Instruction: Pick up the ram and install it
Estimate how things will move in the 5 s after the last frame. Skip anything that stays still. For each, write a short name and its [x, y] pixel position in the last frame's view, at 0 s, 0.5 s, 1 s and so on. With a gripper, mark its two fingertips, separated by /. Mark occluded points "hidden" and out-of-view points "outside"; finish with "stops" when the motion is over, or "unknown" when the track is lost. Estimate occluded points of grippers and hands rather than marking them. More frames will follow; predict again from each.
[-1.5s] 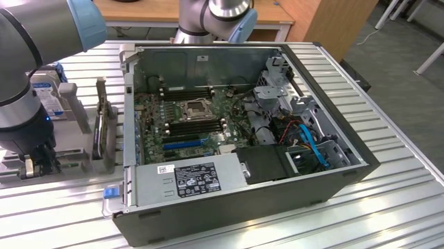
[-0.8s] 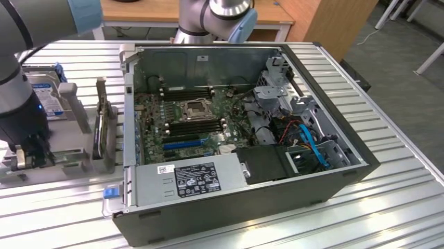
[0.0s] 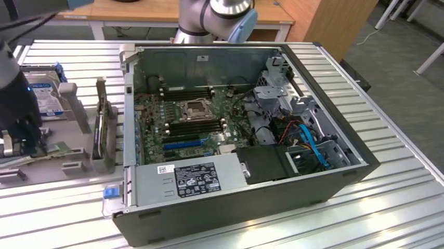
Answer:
green RAM stick: [23, 156] [17, 148] [12, 140] [6, 132] [2, 124] [0, 114] [0, 100] [0, 91] [1, 87] [3, 89] [17, 89]
gripper: [41, 151]/[40, 153] [35, 144]/[35, 146] [30, 136]/[29, 138] [23, 128]/[23, 130] [16, 119]/[16, 121] [9, 109]/[8, 111] [0, 98]/outside outside outside [16, 86]/[16, 87] [36, 85]/[35, 87]

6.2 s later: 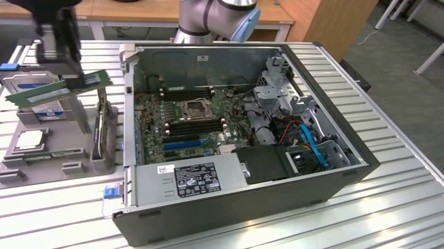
green RAM stick: [59, 89] [77, 88] [94, 88] [112, 87] [128, 87] [137, 86] [133, 86] [130, 85] [134, 84] [145, 83] [160, 83]
gripper: [79, 84]/[79, 85] [97, 83]/[96, 85] [113, 83]/[113, 84] [128, 82]/[129, 84] [144, 82]/[144, 83] [152, 81]/[152, 83] [151, 81]/[151, 83] [147, 80]/[147, 82] [148, 80]/[148, 81] [162, 79]/[162, 81] [176, 79]/[176, 80]

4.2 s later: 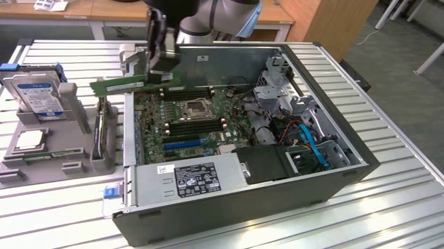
green RAM stick: [136, 84] [151, 83] [165, 83] [179, 82] [193, 81] [206, 79] [211, 77] [209, 75] [208, 72] [207, 70] [206, 67]
gripper: [153, 80]/[154, 81] [168, 79]/[168, 81] [181, 78]/[182, 80] [195, 78]/[195, 79] [208, 77]/[208, 79] [220, 76]/[221, 78] [224, 76]/[225, 77] [223, 73]/[224, 74] [221, 70]/[222, 72] [220, 67]/[220, 68] [218, 64]/[219, 65]

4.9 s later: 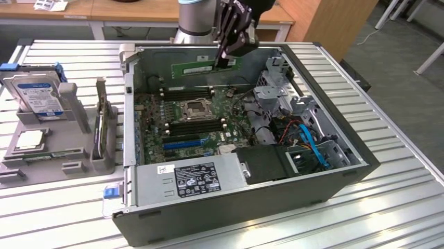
green RAM stick: [206, 68] [205, 64] [203, 60] [202, 56] [201, 55] stops
gripper: [219, 65]/[219, 66] [217, 62]/[218, 63] [216, 58]/[216, 60] [214, 55]/[215, 56] [213, 53]/[214, 54] stops

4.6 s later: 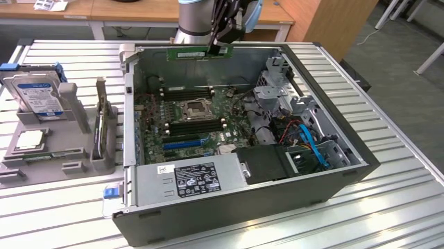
green RAM stick: [199, 53] [198, 54] [198, 54] [197, 55] [197, 58] [196, 62] [196, 66] [196, 70] [196, 73] [195, 76] [194, 79]
gripper: [212, 52]/[212, 53] [211, 51]/[211, 53] [209, 51]/[210, 52] [209, 53]/[209, 54] [209, 57]/[209, 58] [208, 61]/[208, 62] [208, 64]/[208, 65] [207, 68]/[207, 69] [207, 71]/[207, 72] [206, 75]/[207, 76] [206, 78]/[206, 79]

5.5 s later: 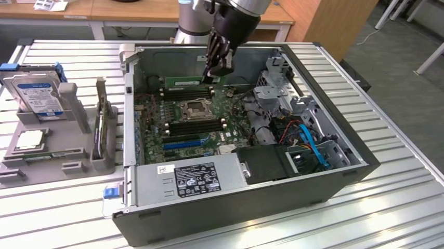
green RAM stick: [194, 82] [193, 86] [192, 89] [192, 91] [192, 93] [192, 94] [192, 96] [192, 96] [192, 99] [192, 102] [192, 104]
gripper: [206, 81]/[206, 82] [205, 84]/[205, 85] [205, 87]/[205, 88] [204, 90]/[205, 91] [204, 93]/[204, 94] [204, 93]/[204, 94] [204, 95]/[205, 96] [204, 95]/[205, 96] [204, 97]/[204, 98] [204, 100]/[204, 101] [203, 103]/[204, 104]

